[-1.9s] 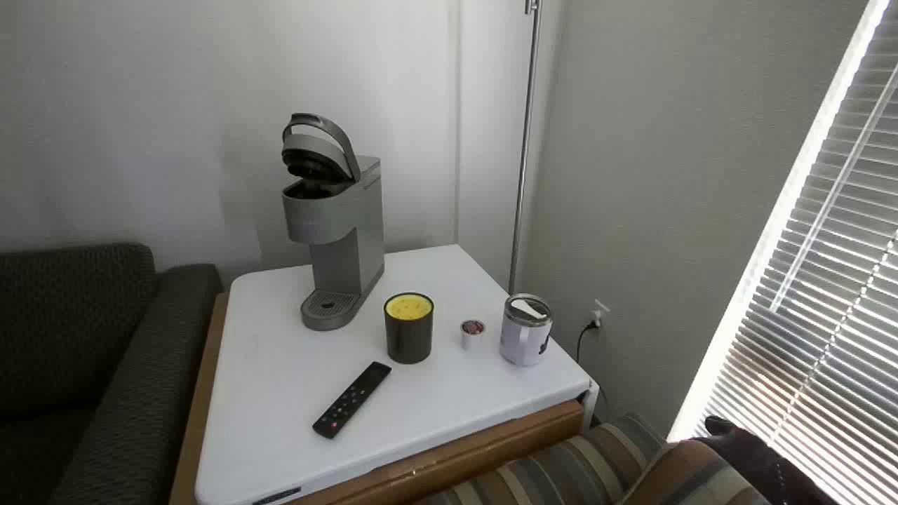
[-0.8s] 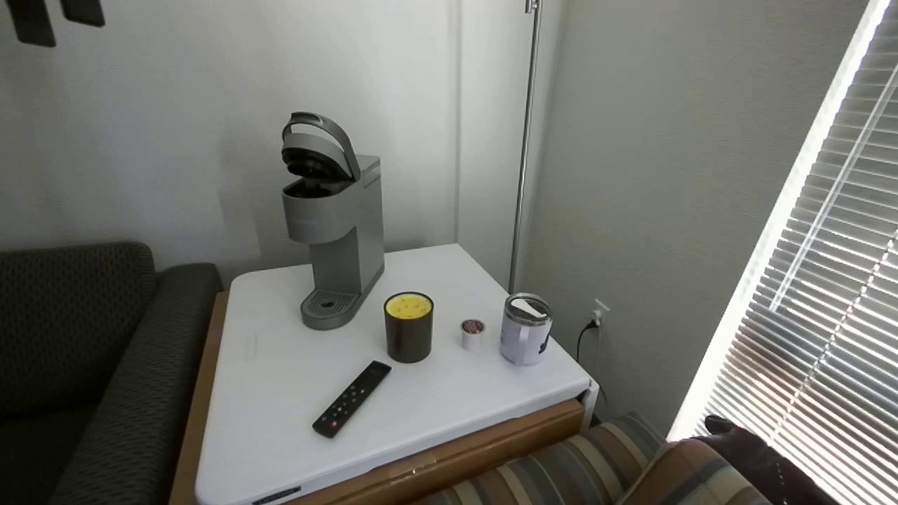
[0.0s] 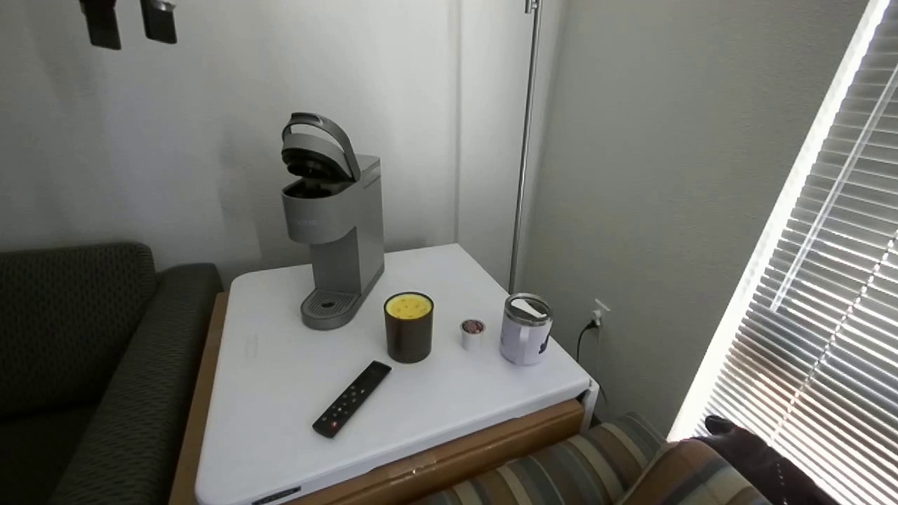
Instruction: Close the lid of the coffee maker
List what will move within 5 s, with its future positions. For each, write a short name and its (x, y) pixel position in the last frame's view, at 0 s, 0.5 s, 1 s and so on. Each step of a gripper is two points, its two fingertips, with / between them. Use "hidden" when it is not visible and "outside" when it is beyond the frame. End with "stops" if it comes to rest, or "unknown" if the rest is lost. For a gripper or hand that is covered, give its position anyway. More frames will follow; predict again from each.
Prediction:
gripper: (167, 43)/(112, 49) (199, 60)/(155, 63) (247, 90)/(231, 91) (280, 110)/(280, 110) (299, 103)/(298, 103) (299, 91)/(298, 91) (311, 86)/(311, 86) (319, 107)/(319, 107) (312, 120)/(312, 120) (276, 116)/(276, 116) (296, 109)/(296, 108)

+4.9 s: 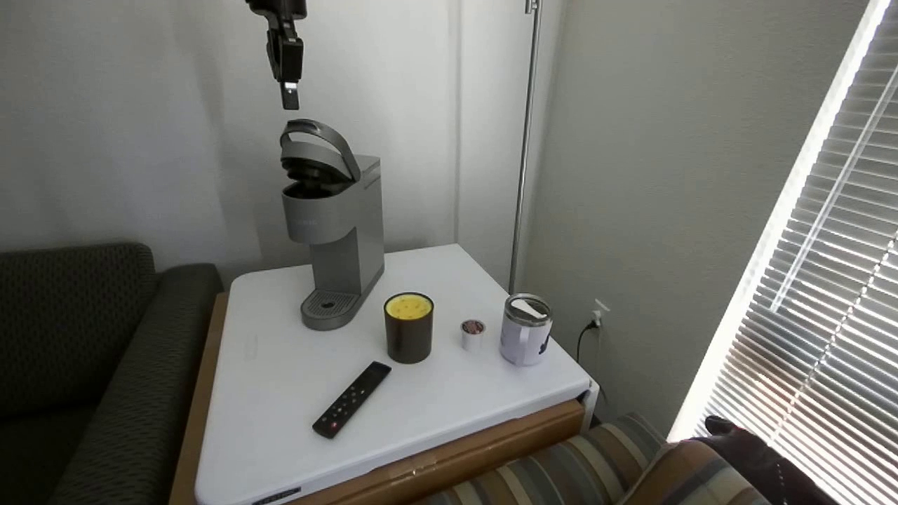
gray coffee maker lid: (319, 153) (319, 153) (319, 155) (318, 161) (317, 164) (317, 166) (317, 172) stops
gripper: (292, 111)/(292, 111) (301, 113)/(301, 113) (302, 122)/(302, 122) (300, 136)/(300, 136) (305, 151)/(305, 151) (302, 124)/(302, 124) (285, 119)/(285, 119) (285, 139)/(285, 139) (290, 148)/(290, 148) (292, 160)/(292, 160) (292, 161)/(292, 161)

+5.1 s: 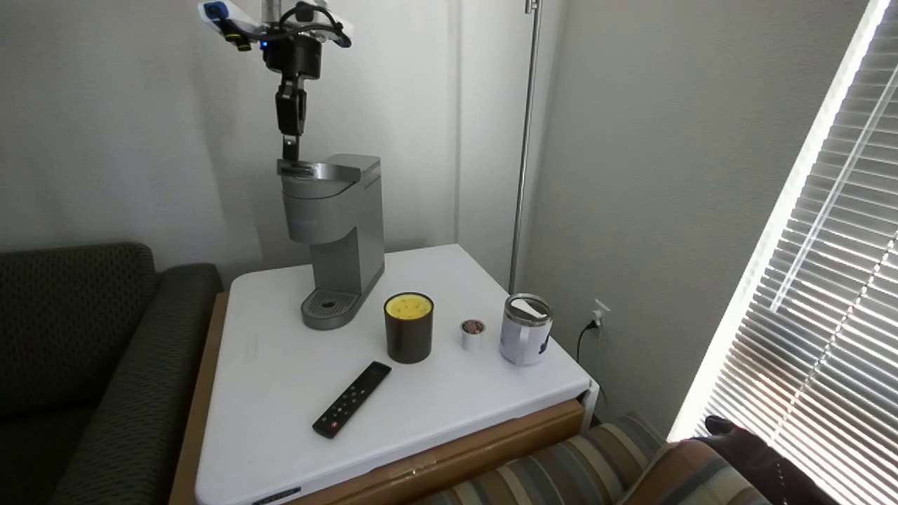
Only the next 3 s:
gripper: (292, 162)/(292, 162) (291, 189)/(291, 189) (294, 187)/(294, 187) (285, 144)/(285, 144) (259, 91)/(258, 91) (258, 78)/(235, 76) (272, 46)/(207, 44)

